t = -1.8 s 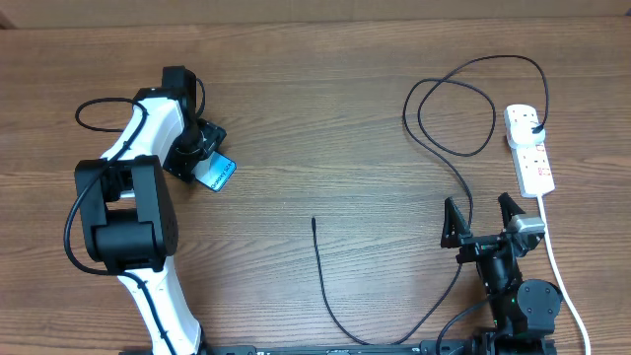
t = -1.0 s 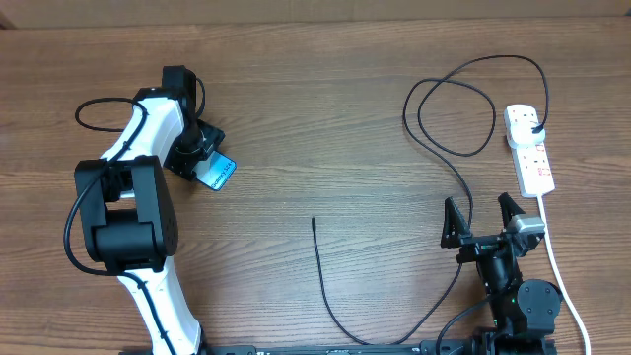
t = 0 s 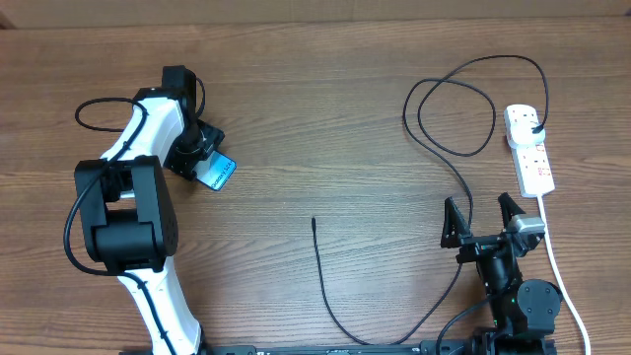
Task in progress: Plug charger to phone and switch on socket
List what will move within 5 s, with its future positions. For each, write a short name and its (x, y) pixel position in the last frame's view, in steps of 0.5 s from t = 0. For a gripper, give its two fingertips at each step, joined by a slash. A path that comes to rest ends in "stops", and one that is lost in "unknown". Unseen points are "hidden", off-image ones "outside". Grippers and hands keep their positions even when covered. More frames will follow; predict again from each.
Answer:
blue-screen smartphone: (205, 165) (207, 161) (213, 142) (242, 101) (267, 100) (292, 100) stops
robot's left gripper: (194, 176)/(212, 151) (193, 172)/(212, 147) (201, 152)/(218, 125) (238, 112)/(252, 80) (280, 107)/(288, 70) (290, 113)/(294, 73) stops

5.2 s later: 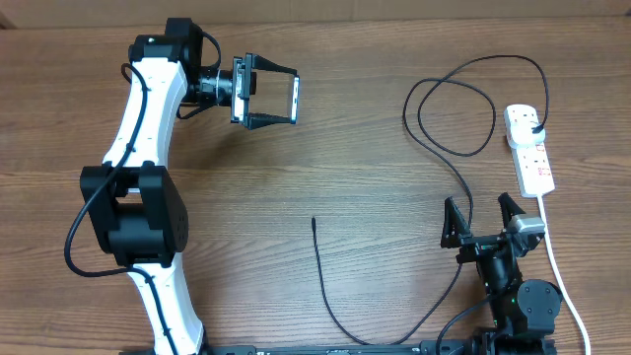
blue-screen smartphone: (295, 100) (296, 101) (294, 112) (286, 139) (281, 150) (280, 151) (282, 150) (283, 150) (284, 149) (293, 151) (309, 155)
robot's left gripper: (291, 113)/(294, 73) (293, 114)/(296, 73) (293, 128)/(302, 91) (276, 156)/(298, 128) (267, 161)/(290, 136) (268, 161)/(291, 135) (269, 160)/(292, 135) (270, 160)/(293, 134) (270, 160)/(293, 134) (275, 162)/(294, 133) (297, 168)/(314, 139)
robot's right gripper: (451, 200)/(501, 195) (451, 200)/(501, 195) (451, 200)/(501, 195) (451, 200)/(501, 195) (451, 200)/(501, 195) (456, 195)/(508, 189) (457, 195)/(509, 189) (446, 167)/(494, 160) (400, 148)/(421, 148) (382, 144)/(393, 163) (340, 159)/(361, 180)

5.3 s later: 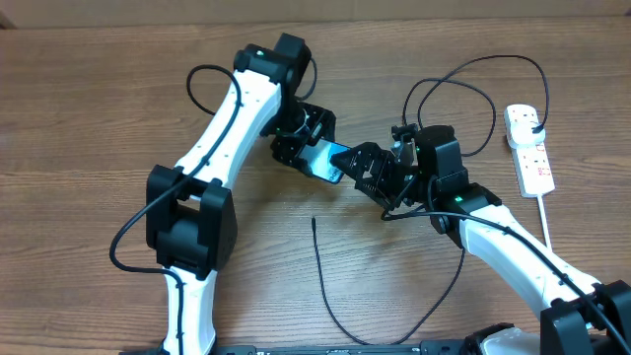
blue-screen smartphone: (318, 158) (336, 166) (347, 173) (348, 173) (348, 173) (348, 173) (366, 167) (370, 157) (377, 144) (380, 129) (383, 116)
robot's left gripper: (312, 172)/(330, 142) (332, 178)/(351, 150) (343, 184)/(364, 155) (344, 184)/(365, 156) (344, 184)/(365, 156) (336, 185)/(367, 148) (301, 160)/(330, 120) (318, 125)/(345, 86) (314, 115)/(331, 78) (330, 122)/(345, 84) (353, 109)/(369, 70)
robot's right gripper: (334, 161)/(357, 182) (342, 163)/(367, 186) (350, 169)/(362, 180) (355, 172)/(356, 174) (355, 173)/(356, 173) (356, 175)/(356, 175) (376, 170)/(376, 170) (378, 158)/(378, 158) (389, 149)/(389, 149) (390, 133)/(390, 133) (396, 119)/(396, 119)

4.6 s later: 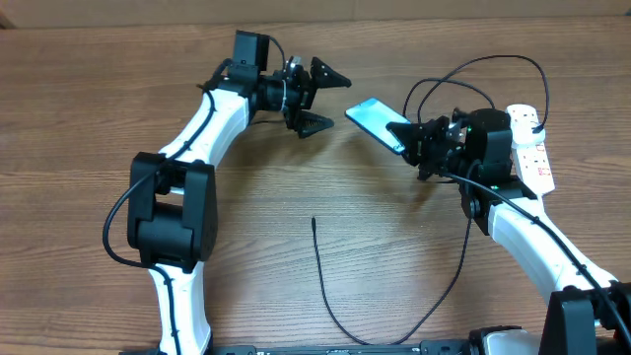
blue-screen smartphone: (381, 126) (383, 114) (379, 111) (376, 111) (376, 110) (375, 112) (375, 112) (375, 112) (375, 111) (378, 113) (331, 97)
robot's left gripper: (334, 120)/(350, 82) (356, 111)/(372, 71) (366, 111)/(381, 69) (366, 110)/(380, 71) (368, 103)/(377, 77) (372, 102)/(379, 82) (374, 97)/(377, 88) (376, 93)/(376, 92) (376, 93)/(376, 92) (376, 97)/(376, 96) (326, 76)/(326, 75)
robot's right gripper: (390, 127)/(390, 127) (396, 114)/(396, 114) (380, 117)/(380, 117) (381, 114)/(381, 114) (380, 115)/(380, 115) (378, 116)/(378, 116) (378, 115)/(378, 115) (379, 114)/(379, 114) (379, 114)/(379, 114) (384, 93)/(373, 131) (376, 95)/(372, 136)

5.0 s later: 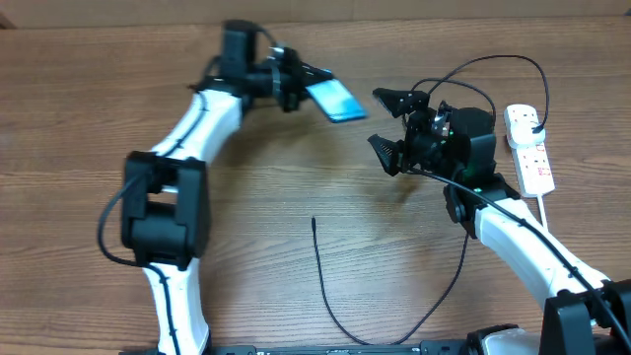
blue-screen smartphone: (331, 97) (279, 95) (270, 99) (258, 97) (256, 97) stops
robot's left gripper: (326, 76)/(326, 75) (288, 71)/(288, 71) (282, 74)/(282, 73) (266, 70)/(266, 70) stops
robot's right gripper: (376, 95)/(372, 136) (352, 142)/(367, 167) (337, 190)/(371, 200) (314, 210)/(360, 204) (307, 217)/(353, 211) (303, 229)/(348, 223) (298, 235)/(343, 229) (299, 238)/(335, 232) (313, 235)/(321, 234) (315, 233)/(319, 232) (315, 235)/(315, 235)

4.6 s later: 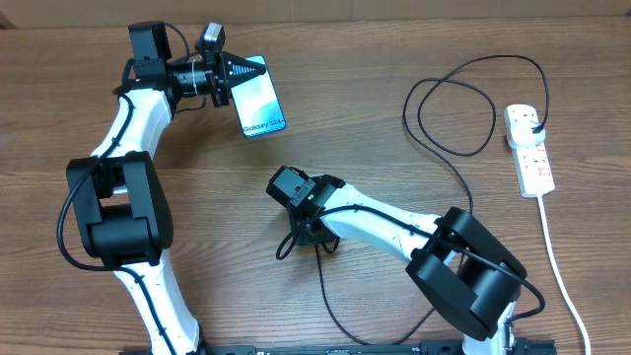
blue-screen smartphone: (256, 97) (252, 96) (247, 96) (236, 85) (230, 63) (226, 48) (228, 44) (236, 42) (241, 41) stops
black charger cable: (455, 171) (450, 168) (445, 165) (435, 158) (429, 153) (427, 149) (426, 148) stops
robot's left gripper: (264, 70)/(264, 69) (264, 70)/(264, 69) (254, 68)/(254, 68) (242, 57)/(242, 57) (232, 26)/(231, 25) (228, 16)/(228, 15) (235, 11)/(235, 10) (245, 11)/(245, 10) (242, 4)/(242, 4) stops
robot's right gripper: (316, 233)/(318, 232) (312, 235)/(312, 235) (302, 196)/(302, 196) (270, 158)/(270, 158) (264, 132)/(264, 132) (262, 117)/(262, 117) (261, 112)/(261, 112) (261, 108)/(261, 108) (260, 98)/(260, 98) (265, 93)/(265, 93) (266, 92)/(266, 92)

